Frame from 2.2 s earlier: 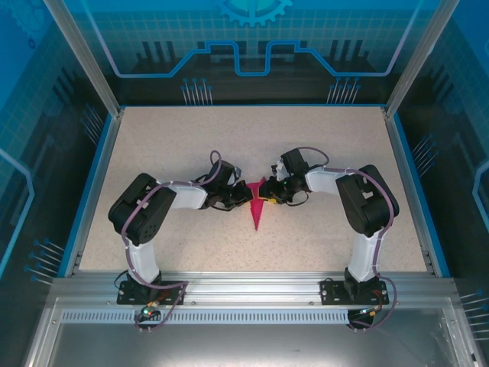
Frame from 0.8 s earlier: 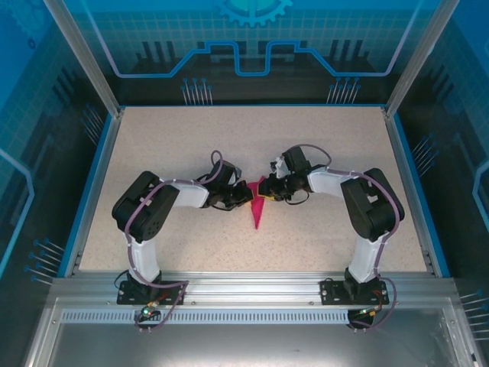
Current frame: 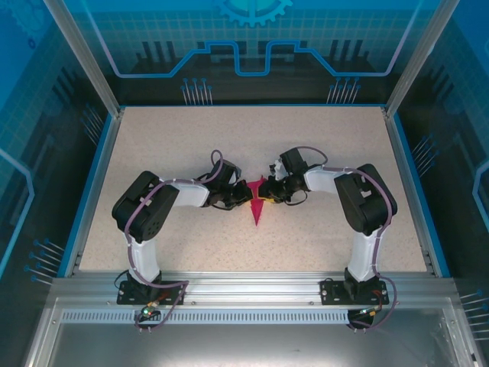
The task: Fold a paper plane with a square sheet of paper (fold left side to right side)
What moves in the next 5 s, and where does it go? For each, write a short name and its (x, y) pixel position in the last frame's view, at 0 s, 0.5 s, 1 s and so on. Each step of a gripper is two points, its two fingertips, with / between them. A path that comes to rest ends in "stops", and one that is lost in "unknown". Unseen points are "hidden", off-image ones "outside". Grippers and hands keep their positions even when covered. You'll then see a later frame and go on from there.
robot's right gripper: (258, 197)/(262, 199) (259, 194)/(263, 196) (254, 213)/(257, 215) (249, 208)/(253, 210) (247, 213)/(251, 215) (248, 216)/(252, 218) (249, 217)/(253, 219) (248, 216)/(252, 218) (246, 221)/(251, 222) (247, 221)/(251, 223) (251, 228)/(256, 230)

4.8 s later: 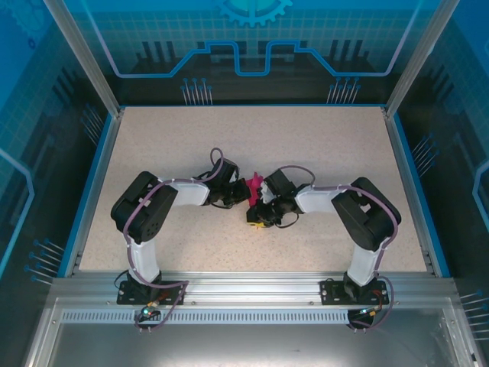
robot's right gripper: (248, 223)/(252, 225) (257, 232)/(262, 233) (251, 199)/(255, 201) (248, 205)/(252, 206) (248, 207)/(251, 208) (247, 221)/(251, 222) (258, 186)/(262, 188) (252, 186)/(255, 187) (251, 185)/(254, 186) (250, 181)/(254, 183) (249, 176)/(253, 177)

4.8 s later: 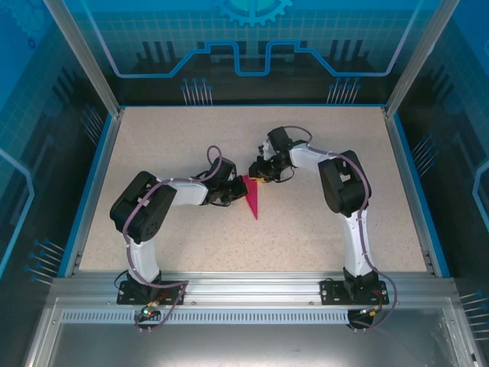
robot's left gripper: (244, 192)/(244, 192) (244, 192)/(244, 191) (244, 192)/(244, 191) (243, 192)/(244, 191) (240, 193)/(240, 193) (234, 187)/(238, 186) (249, 194)/(250, 194) stops
robot's right gripper: (250, 178)/(254, 179) (251, 166)/(256, 168) (262, 167)/(266, 169) (249, 206)/(253, 207) (250, 209)/(253, 210) (252, 210)/(254, 211) (251, 210)/(254, 211) (252, 211)/(254, 211) (252, 211)/(254, 211) (253, 212)/(255, 213) (255, 217)/(257, 218)

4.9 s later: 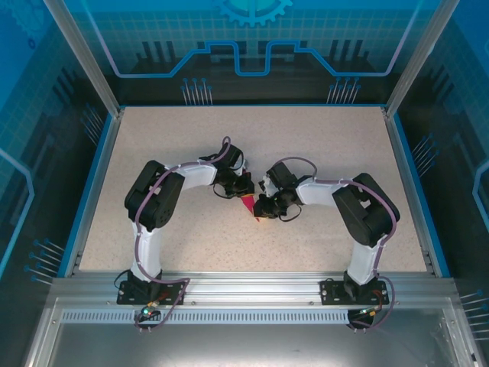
pink paper plane: (244, 192) (243, 197) (243, 202) (244, 205) (244, 205) (254, 199) (265, 200) (272, 207) (272, 207) (271, 204) (270, 201)
robot's left gripper: (251, 194)/(252, 193) (248, 189)/(249, 189) (235, 171)/(237, 171) (216, 168)/(221, 166) (197, 189)/(205, 186) (191, 194)/(199, 190) (189, 195)/(198, 191) (192, 197)/(209, 190) (205, 206)/(226, 199) stops
robot's right gripper: (255, 217)/(257, 217) (256, 218)/(258, 218) (258, 229)/(260, 229) (261, 218)/(270, 216) (241, 213)/(252, 206) (255, 205)/(255, 205) (278, 208)/(280, 208) (278, 202)/(288, 200) (272, 219)/(283, 215) stops

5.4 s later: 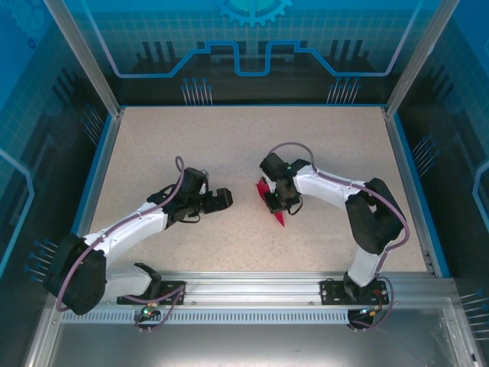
pink paper plane: (270, 199) (268, 185) (266, 171) stops
robot's left gripper: (205, 205)/(228, 199) (201, 205)/(225, 199) (199, 207)/(223, 202) (199, 208)/(223, 203) (197, 208)/(221, 202) (189, 203)/(215, 197) (159, 178)/(188, 170) (145, 183)/(173, 177) (154, 175)/(181, 173) stops
robot's right gripper: (274, 210)/(276, 209) (266, 180)/(268, 180) (267, 181)/(270, 181) (266, 182)/(271, 182) (265, 182)/(272, 181) (266, 174)/(278, 172) (316, 171)/(346, 170) (335, 186)/(363, 189) (323, 172)/(349, 170) (315, 173)/(340, 169) (315, 171)/(341, 168)

